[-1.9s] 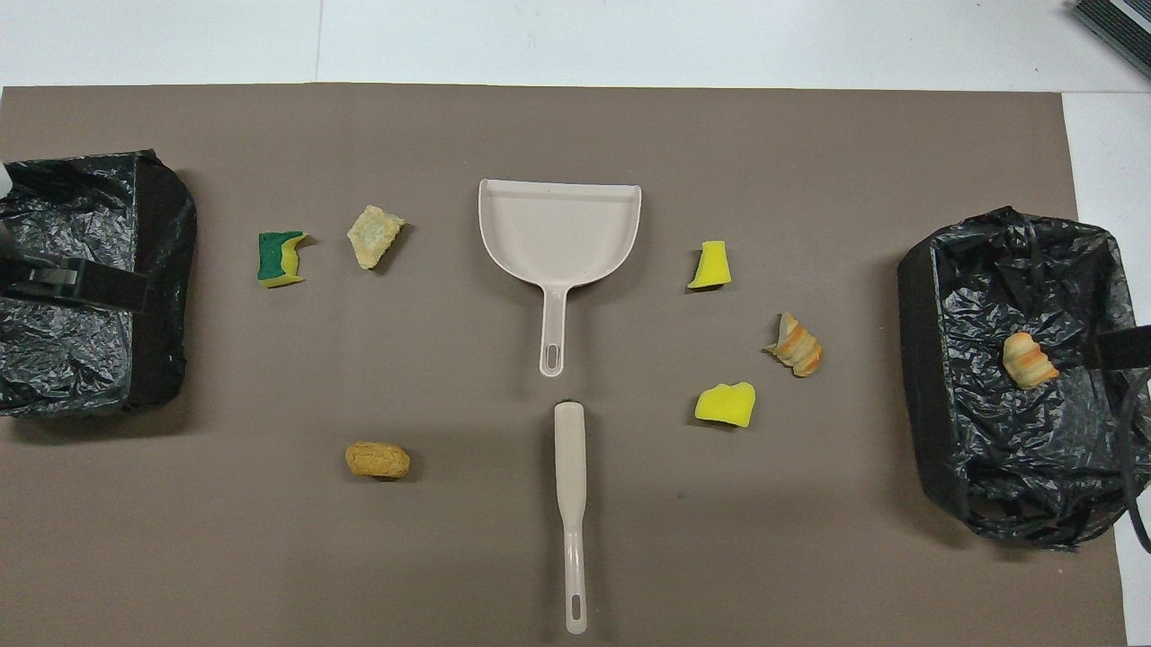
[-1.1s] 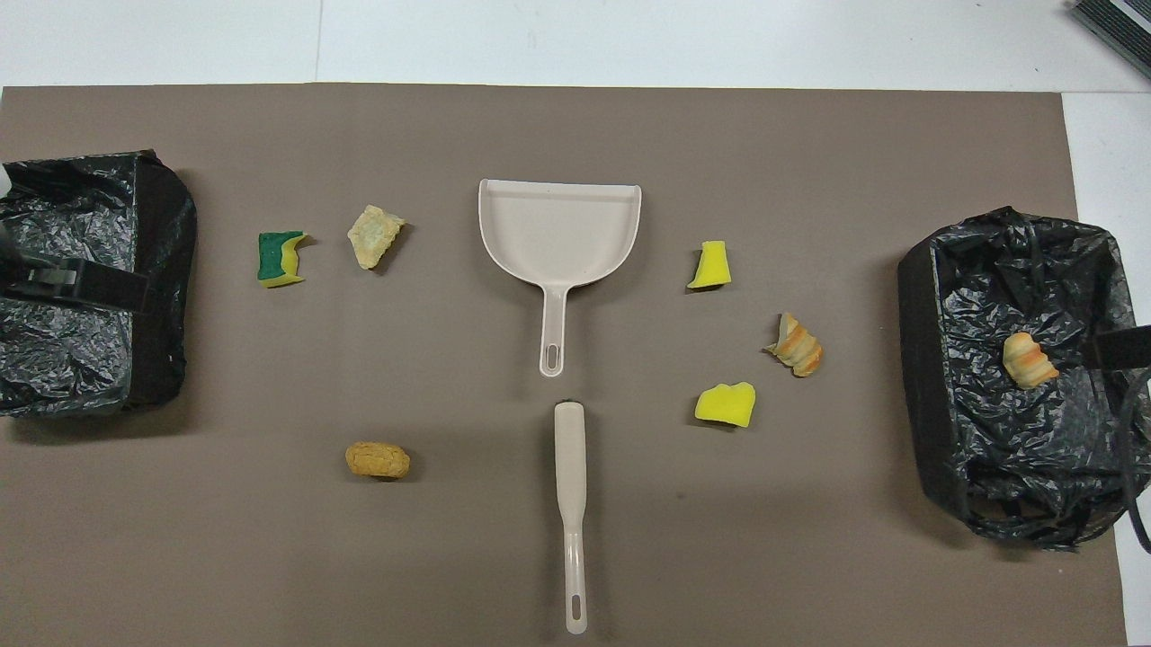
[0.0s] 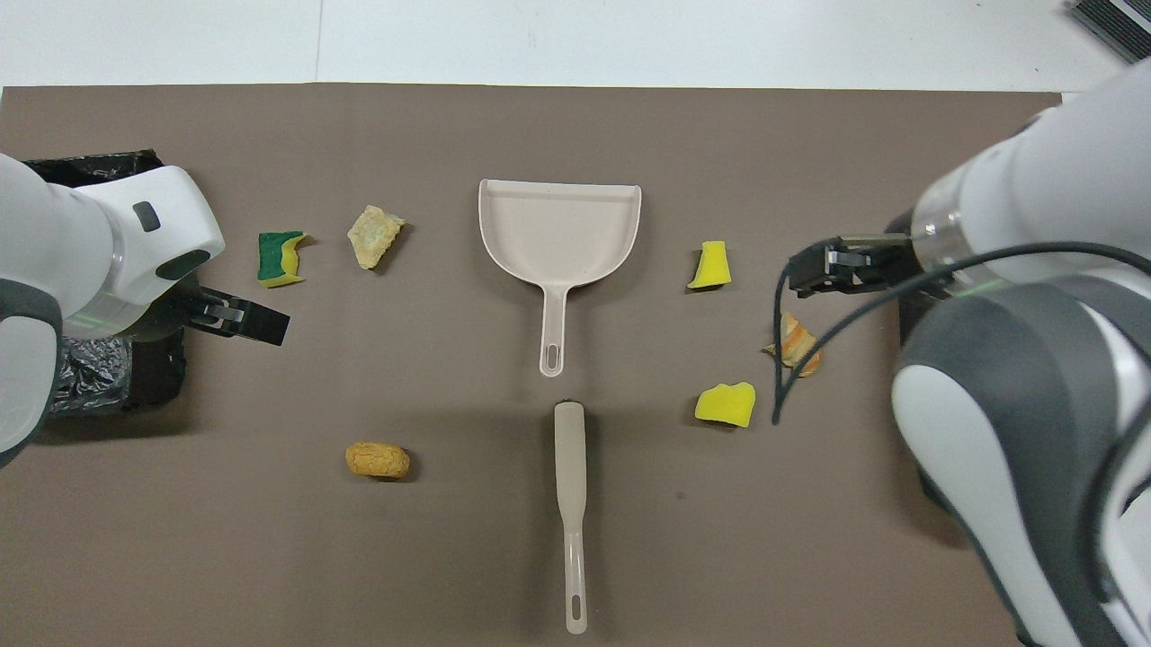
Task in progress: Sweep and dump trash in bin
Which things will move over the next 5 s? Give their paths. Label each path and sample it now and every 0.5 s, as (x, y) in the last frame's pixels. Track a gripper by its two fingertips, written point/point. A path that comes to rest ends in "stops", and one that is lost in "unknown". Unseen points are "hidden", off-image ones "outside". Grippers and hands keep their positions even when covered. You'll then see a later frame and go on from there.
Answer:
beige dustpan: (558, 244) (558, 244) (558, 244) (558, 244) (558, 244) (563, 244) (599, 223) (655, 193) (674, 233) (667, 267) (647, 278)
robot's left gripper: (274, 329)/(187, 308) (343, 341)/(261, 316) (378, 342)/(303, 319) (406, 414)/(336, 386) (474, 522)/(408, 489) (549, 548)/(483, 521) (594, 561)/(529, 535) (610, 551)/(544, 528) (618, 553)/(552, 534) (613, 563)/(560, 550) (614, 561)/(563, 549)
robot's right gripper: (849, 269)/(759, 261) (673, 255)/(598, 234) (628, 289)/(558, 271) (594, 314)/(526, 301) (575, 324)/(513, 315) (556, 325)/(534, 322) (632, 300)/(609, 302) (763, 262)/(745, 278) (795, 245)/(791, 269) (772, 244)/(773, 267) (749, 261)/(749, 283)

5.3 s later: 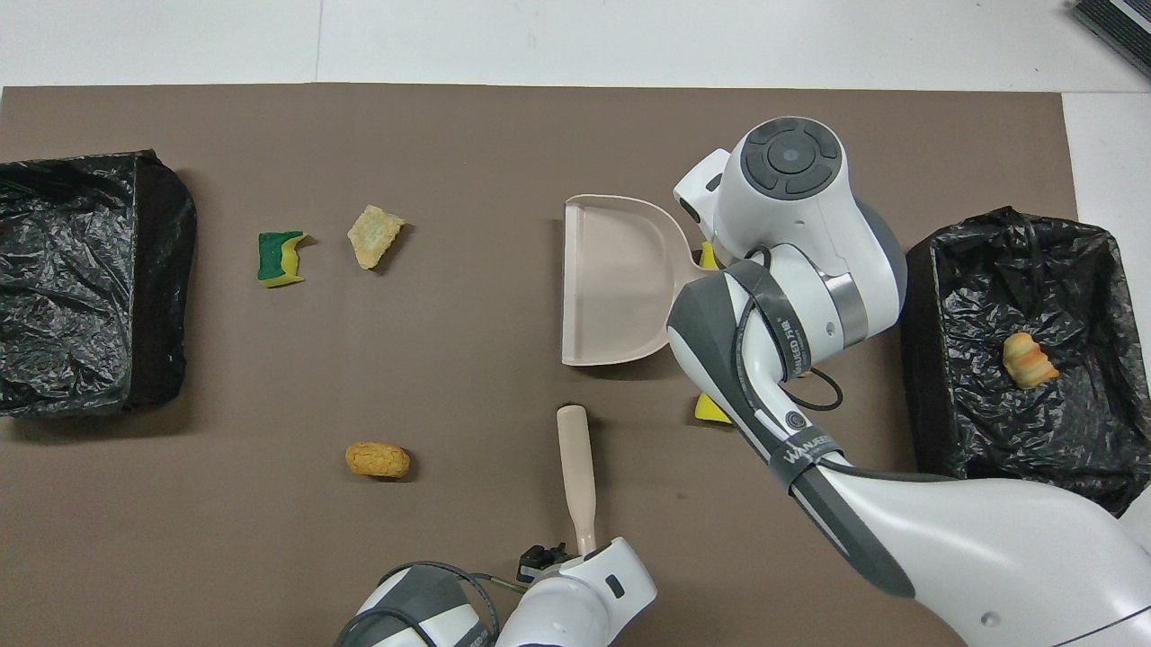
beige dustpan: (635, 280) (635, 277) (632, 284) (624, 293) (621, 302) (614, 313) stops
beige hand brush: (581, 512) (584, 511) (582, 499) (535, 460) (425, 413) (261, 350) (272, 320) (319, 309) (407, 332) (401, 315) (409, 293)
green and yellow sponge piece: (280, 257) (280, 257) (280, 257) (280, 257) (280, 257) (280, 257) (300, 251) (357, 239) (450, 252) (478, 254) (482, 259)
pale bread chunk: (374, 235) (374, 235) (374, 235) (374, 235) (374, 235) (374, 235) (374, 235) (415, 233) (488, 234) (515, 235) (517, 236)
robot's left gripper: (615, 560)/(565, 548) (608, 557)/(576, 551) (576, 527)/(556, 526) (474, 467)/(453, 471) (355, 409)/(335, 417) (258, 381)/(239, 390) (288, 356)/(269, 360) (371, 345)/(352, 345) (446, 379)/(428, 376) (383, 359)/(364, 353) (388, 318)/(370, 312)
robot's right gripper: (733, 267)/(733, 289) (735, 268)/(733, 290) (722, 281)/(721, 302) (721, 287)/(720, 309) (718, 290)/(718, 311) (708, 295)/(709, 316) stops

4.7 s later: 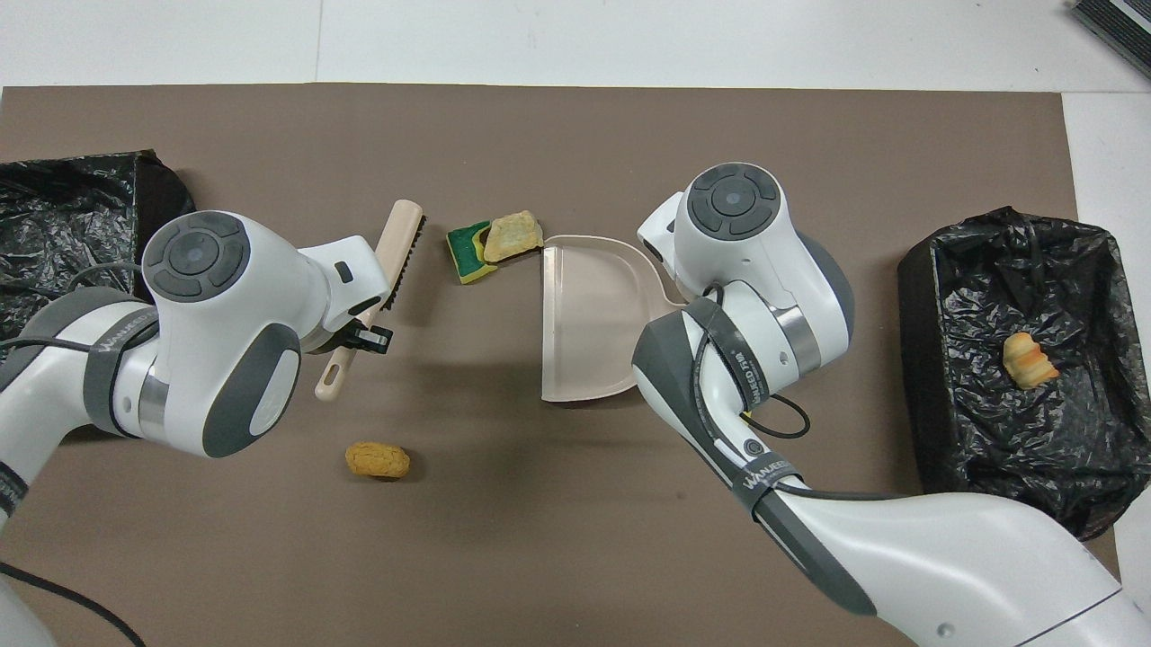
beige hand brush: (372, 297) (435, 290) (496, 331) (545, 372) (450, 359) (382, 394) (332, 457) (359, 496) (423, 463) (472, 411) (535, 400)
green and yellow sponge piece: (471, 252) (490, 264) (550, 309) (604, 350) (602, 350) (602, 350) (602, 350) (602, 350) (602, 350) (604, 350) (614, 347)
pale bread chunk: (513, 235) (520, 237) (560, 255) (597, 271) (604, 281) (600, 283) (599, 284) (599, 284) (599, 284) (600, 283) (607, 276)
brown nugget: (378, 460) (378, 460) hidden hidden (378, 460) (378, 460) (378, 460) hidden hidden (481, 349) (555, 321)
robot's left gripper: (363, 333)/(345, 328) (420, 327)/(403, 320) (490, 382)/(474, 373) (519, 410)/(502, 401) (448, 398)/(427, 394) (402, 425)/(381, 433) (359, 465)/(345, 482) (420, 540)/(409, 559) (462, 480)/(449, 496) (496, 431)/(479, 440) (572, 433)/(553, 437)

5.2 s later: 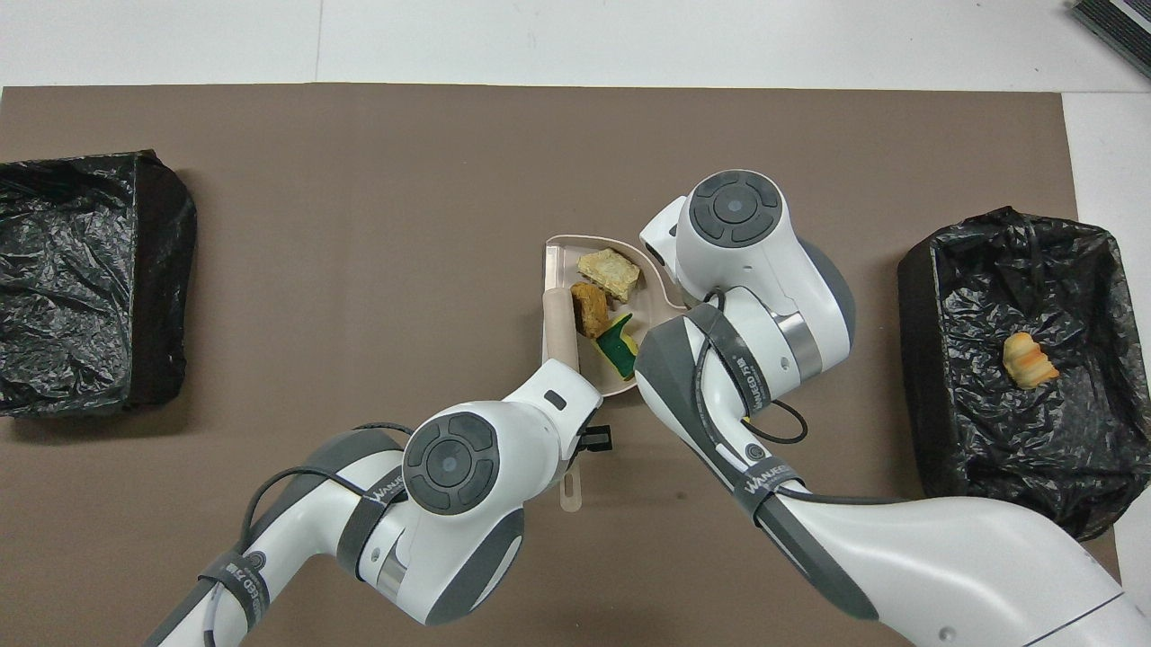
beige dustpan: (610, 318) (616, 306) (627, 283) (730, 269) (970, 269) (1092, 310) (1081, 339) (1073, 353) (1074, 346) (1086, 354) (1026, 315)
beige hand brush: (563, 395) (526, 385) (484, 390) (500, 436) (536, 520) stops
green and yellow sponge piece: (619, 345) (622, 338) (632, 321) (728, 311) (964, 313) (1104, 344) (1093, 371) (1065, 386) (1039, 385) (1008, 401) (996, 406)
pale bread chunk: (610, 273) (615, 264) (627, 246) (729, 229) (967, 223) (1080, 262) (1050, 293) (1040, 309) (1040, 306) (1009, 324) (992, 334)
brown nugget: (588, 309) (589, 301) (595, 278) (694, 264) (929, 263) (1049, 309) (1018, 351) (970, 389) stops
robot's left gripper: (579, 433)/(560, 435) (517, 410)/(498, 414) (498, 424)/(479, 428) (533, 526)/(513, 529) (560, 574)/(540, 577) (560, 573)/(541, 576) (544, 516)/(487, 534) (450, 414)/(373, 436) (362, 369)/(280, 378) (227, 353)/(141, 348) (189, 342)/(97, 335)
robot's right gripper: (706, 305)/(706, 327) (706, 305)/(706, 327) (732, 286)/(731, 308) (907, 256)/(905, 280) outside outside outside outside outside outside outside

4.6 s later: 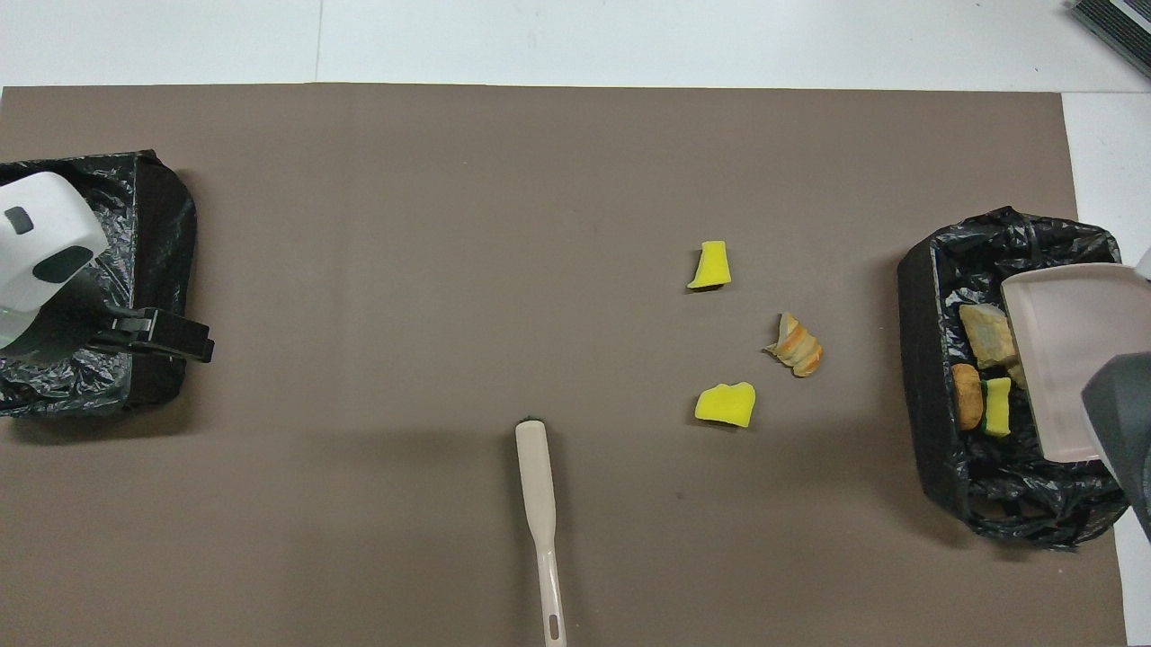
beige dustpan: (1095, 359) (1002, 299) (883, 252) (722, 223) (601, 238) (558, 272) (553, 287) stops
robot's left gripper: (200, 348)/(111, 342) (169, 338)/(74, 332) (144, 333)/(44, 324) (142, 328)/(39, 317) (138, 307)/(34, 295) stops
robot's right gripper: outside outside (999, 305)/(979, 331) (774, 307)/(751, 320) (613, 336)/(589, 339) (574, 355)/(550, 356) (568, 366)/(546, 366) (560, 373)/(534, 372) (584, 391)/(512, 391) (577, 547)/(505, 558) (590, 614)/(520, 629)

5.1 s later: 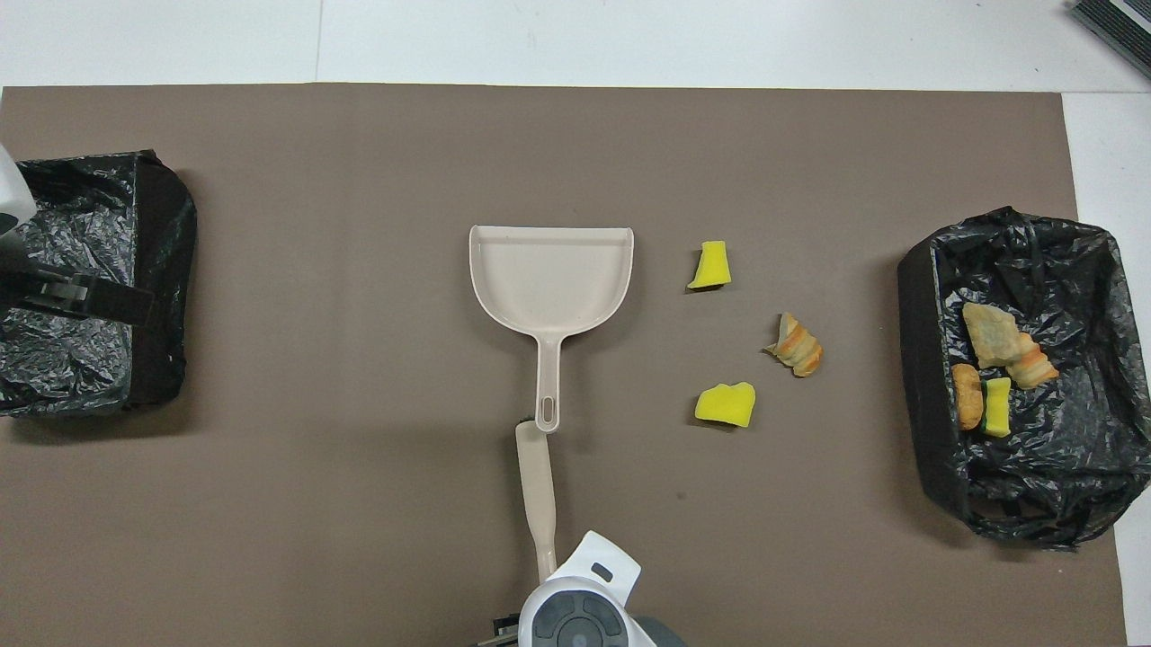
beige dustpan: (550, 291) (550, 291) (553, 291) (557, 291) (558, 291) (558, 291) (558, 291) (560, 290) (553, 284) (514, 256) (494, 255)
beige hand brush: (541, 527) (541, 527) (546, 509) (620, 518) (769, 456) (843, 382) (827, 357) (783, 353) (772, 346) (798, 324) (774, 329)
striped croissant piece: (795, 345) (795, 345) (795, 345) (795, 345) (795, 345) (795, 345) (792, 345) (756, 344) (736, 344) (732, 345) (727, 348)
robot's left gripper: (142, 310)/(40, 293) (145, 310)/(44, 293) (223, 274)/(136, 256) (327, 263)/(251, 248) (457, 279)/(384, 278) (583, 355)/(515, 357) (616, 371)/(553, 381) (600, 367)/(560, 374) (570, 364)/(547, 365) (482, 331)/(460, 325) (425, 330)/(409, 314)
robot's right gripper: (589, 608)/(521, 623) (571, 604)/(534, 612) (557, 590)/(537, 594) (633, 618)/(609, 620) (785, 555)/(761, 557) (904, 437)/(882, 441) (845, 419)/(825, 422) (802, 417)/(783, 419) (800, 412)/(780, 415) (848, 374)/(829, 383) (775, 396)/(759, 405)

